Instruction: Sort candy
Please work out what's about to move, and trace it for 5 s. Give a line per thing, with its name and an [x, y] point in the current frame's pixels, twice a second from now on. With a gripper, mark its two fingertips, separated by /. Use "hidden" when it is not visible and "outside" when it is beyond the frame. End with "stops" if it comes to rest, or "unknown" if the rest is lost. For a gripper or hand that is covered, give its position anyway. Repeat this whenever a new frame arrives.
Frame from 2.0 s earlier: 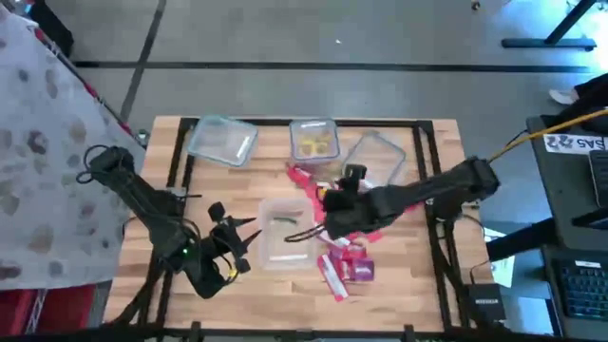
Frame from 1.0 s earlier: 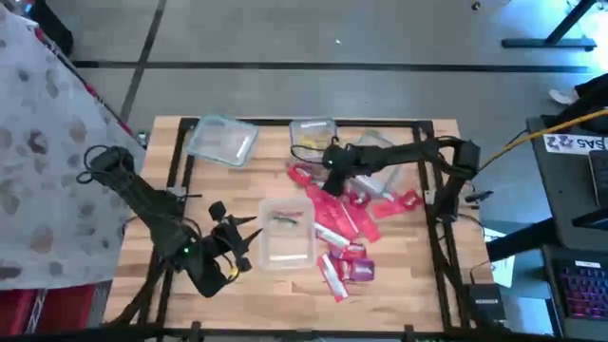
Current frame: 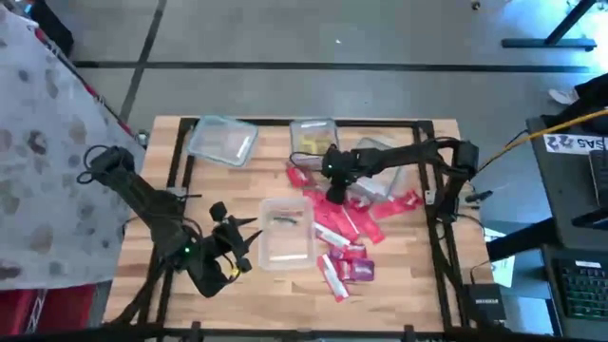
robot's right gripper: [333, 183]/[333, 183] [320, 183]/[320, 183] [286, 219]/[286, 219] [288, 216]/[288, 207] [316, 176]/[318, 167] [319, 194]/[321, 186] [318, 195]/[320, 191] [322, 187]/[322, 187] [336, 190]/[336, 190] [314, 192]/[317, 185] [315, 192]/[315, 191]

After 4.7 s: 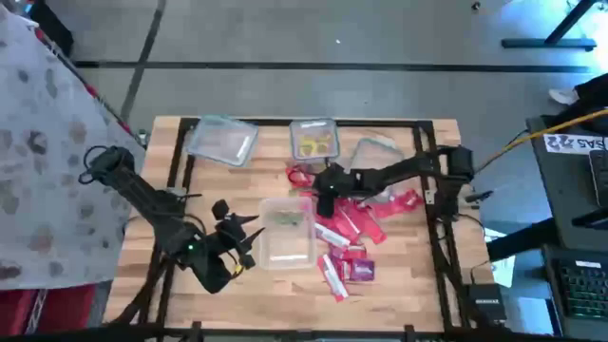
robot's right gripper: [314, 194]/[317, 188] [318, 186]/[318, 186] [317, 181]/[317, 181] [320, 188]/[320, 188] [316, 204]/[321, 196] [320, 193]/[320, 193] [302, 219]/[302, 219] [294, 218]/[294, 217] [294, 210]/[295, 201] [311, 179]/[314, 170] [328, 183]/[333, 177]

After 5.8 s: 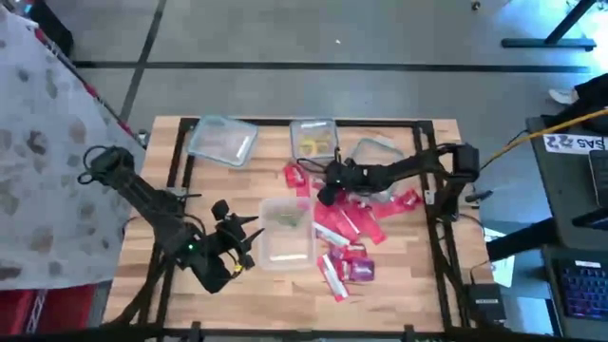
clear rectangular lid with blue rim: [222, 141] [222, 141] [222, 141] [222, 141] [222, 141] [222, 141] [222, 140] [220, 140] [220, 148] [219, 156] [218, 156]
robot's left gripper: [259, 218]/[264, 227] [259, 218]/[264, 228] [259, 217]/[264, 226] [259, 215]/[264, 225] [261, 189]/[267, 197] [278, 172]/[281, 180] [281, 155]/[285, 161] [284, 154]/[288, 160] [282, 152]/[286, 157] [288, 156]/[292, 161] [291, 161]/[295, 167]
robot's right gripper: [326, 183]/[326, 183] [324, 181]/[324, 181] [296, 205]/[296, 205] [293, 209]/[294, 203] [322, 193]/[324, 185] [323, 185]/[326, 177] [317, 190]/[320, 182] [317, 200]/[319, 192] stops

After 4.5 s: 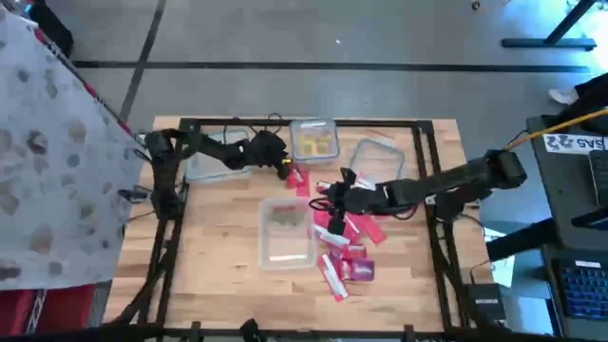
clear plastic container: [287, 233] [287, 233] [287, 233] [287, 234] [288, 238] [289, 243] [290, 246] stops
robot's left gripper: [288, 156]/[292, 161] [291, 161]/[295, 167] [290, 167]/[294, 173] [282, 164]/[287, 169] [279, 179]/[282, 186] [279, 183]/[283, 189] [275, 184]/[275, 184] [272, 176]/[272, 176] [281, 205]/[281, 205] [276, 235]/[276, 235] [273, 221]/[275, 227]
robot's right gripper: [317, 202]/[320, 194] [317, 202]/[320, 194] [317, 202]/[320, 194] [318, 202]/[320, 194] [317, 202]/[320, 194] [317, 202]/[319, 194] [317, 205]/[319, 197] [319, 217]/[322, 208] [325, 231]/[328, 222] stops

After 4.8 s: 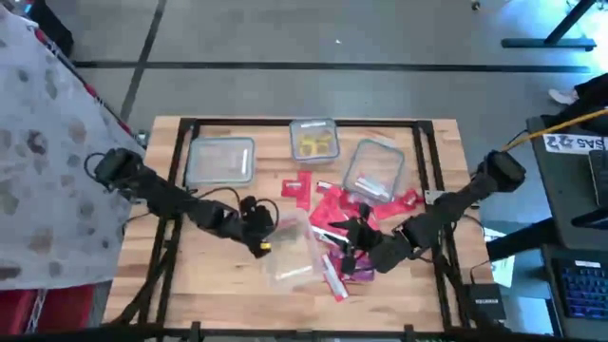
robot's left gripper: [274, 225]/[275, 227] [272, 219]/[275, 226] [270, 214]/[272, 222] [267, 213]/[269, 222] [266, 214]/[269, 222] [266, 214]/[269, 222] [266, 214]/[269, 222] [266, 214]/[268, 222] [265, 214]/[268, 222] [258, 220]/[260, 229] [253, 220]/[255, 230]
robot's right gripper: [325, 235]/[328, 226] [326, 235]/[329, 226] [333, 214]/[339, 209] [335, 210]/[341, 206] [341, 208]/[342, 208] [342, 208]/[342, 208] [337, 212]/[345, 206] [341, 206]/[342, 205] [338, 204]/[339, 203] [294, 233]/[294, 233] [292, 228]/[292, 228]

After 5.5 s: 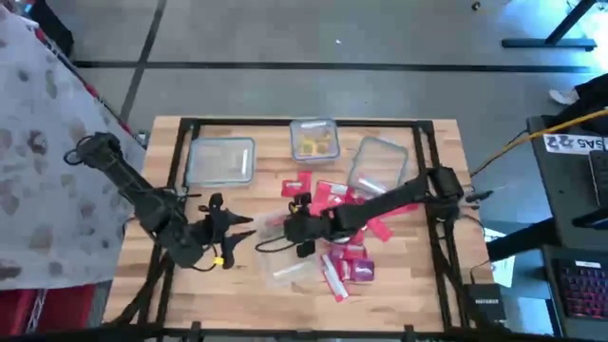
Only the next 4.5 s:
purple candy packet: [358, 270] [358, 270] [358, 270] [359, 270] [360, 270] [360, 271] [357, 273] [318, 263] [287, 254] [289, 252]
robot's right gripper: [288, 224]/[288, 217] [329, 232]/[329, 224] [370, 236]/[373, 230] [357, 249]/[359, 243] [370, 280]/[370, 267] [366, 276]/[367, 268] [362, 271]/[362, 271] [300, 253]/[300, 253] [291, 258]/[291, 258] [284, 249]/[285, 238]

